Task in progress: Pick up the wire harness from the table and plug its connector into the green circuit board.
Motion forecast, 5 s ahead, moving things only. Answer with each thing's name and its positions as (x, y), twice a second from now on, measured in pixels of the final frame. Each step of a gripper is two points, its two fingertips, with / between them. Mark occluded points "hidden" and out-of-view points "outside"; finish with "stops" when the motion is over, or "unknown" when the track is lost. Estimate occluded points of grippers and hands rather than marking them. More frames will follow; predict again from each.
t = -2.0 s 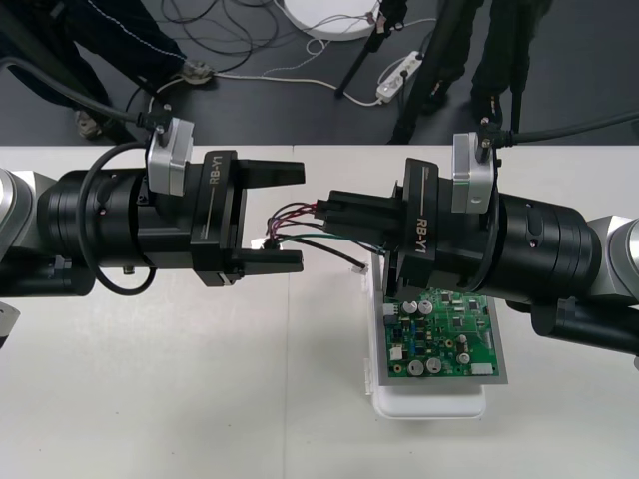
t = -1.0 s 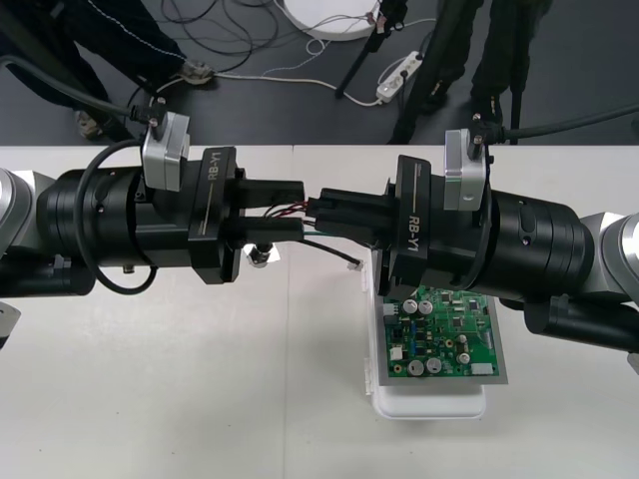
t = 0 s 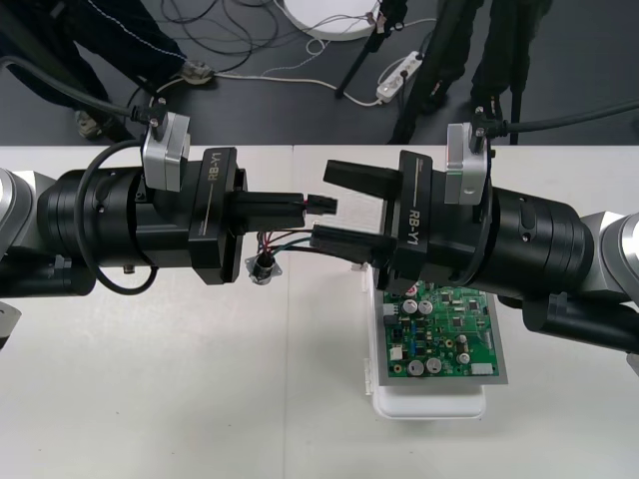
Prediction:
wire harness: (293, 243) (289, 253) (282, 266) (271, 281) (263, 299) (279, 319) (301, 329) (316, 330) (324, 328) (332, 329) (337, 330)
robot's left gripper: (299, 219)/(300, 217) (298, 222)/(298, 220) (286, 245)/(286, 243) (262, 254)/(262, 252) (261, 292)/(261, 290) (272, 318)/(272, 316) (301, 326)/(300, 324) (318, 331)/(318, 329) (333, 328)/(333, 326) (342, 332)/(342, 330) (349, 330)/(349, 328)
robot's right gripper: (311, 225)/(322, 172) (309, 239)/(327, 152) (338, 251)/(349, 165) (430, 311)/(410, 224) (505, 326)/(477, 249) (534, 326)/(515, 259) (538, 324)/(529, 260) (530, 330)/(514, 269) (511, 331)/(497, 270) (499, 329)/(487, 268) (499, 331)/(487, 270)

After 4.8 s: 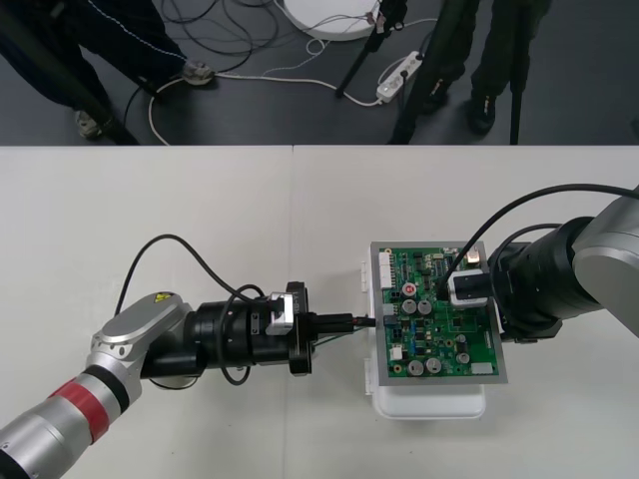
robot's left gripper: (348, 330)/(347, 329) (352, 332)/(352, 330) (356, 331)/(356, 329) (356, 330)/(356, 328) (356, 330)/(356, 328) (356, 329)/(356, 327) (359, 327)/(359, 325) (364, 327)/(363, 325) (364, 327)/(363, 325) (360, 331)/(359, 319) (321, 344)/(312, 283)

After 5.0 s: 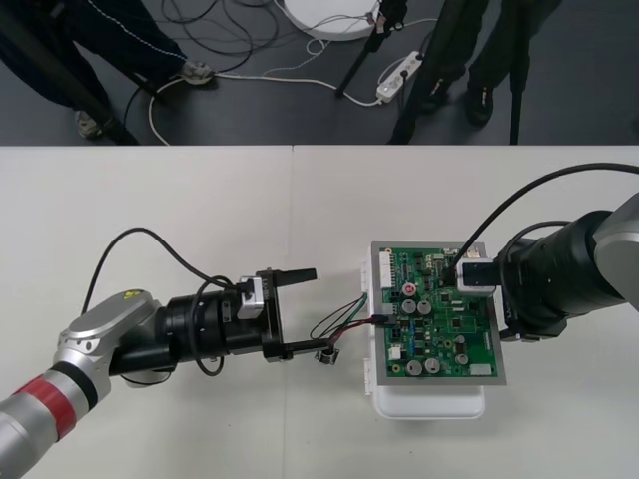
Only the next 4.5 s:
robot's left gripper: (321, 344)/(312, 283) (271, 339)/(265, 280) (206, 347)/(209, 285) (132, 332)/(145, 271) (84, 331)/(106, 262) (61, 309)/(85, 232) (50, 330)/(72, 249) (44, 334)/(60, 257) stops
robot's right gripper: (500, 327)/(494, 266) (548, 315)/(534, 251) (571, 308)/(558, 236) (614, 275)/(607, 196) (617, 254)/(615, 170) (626, 288)/(616, 205) (630, 313)/(608, 228) (633, 325)/(605, 237) (632, 349)/(603, 265) (631, 349)/(602, 265)

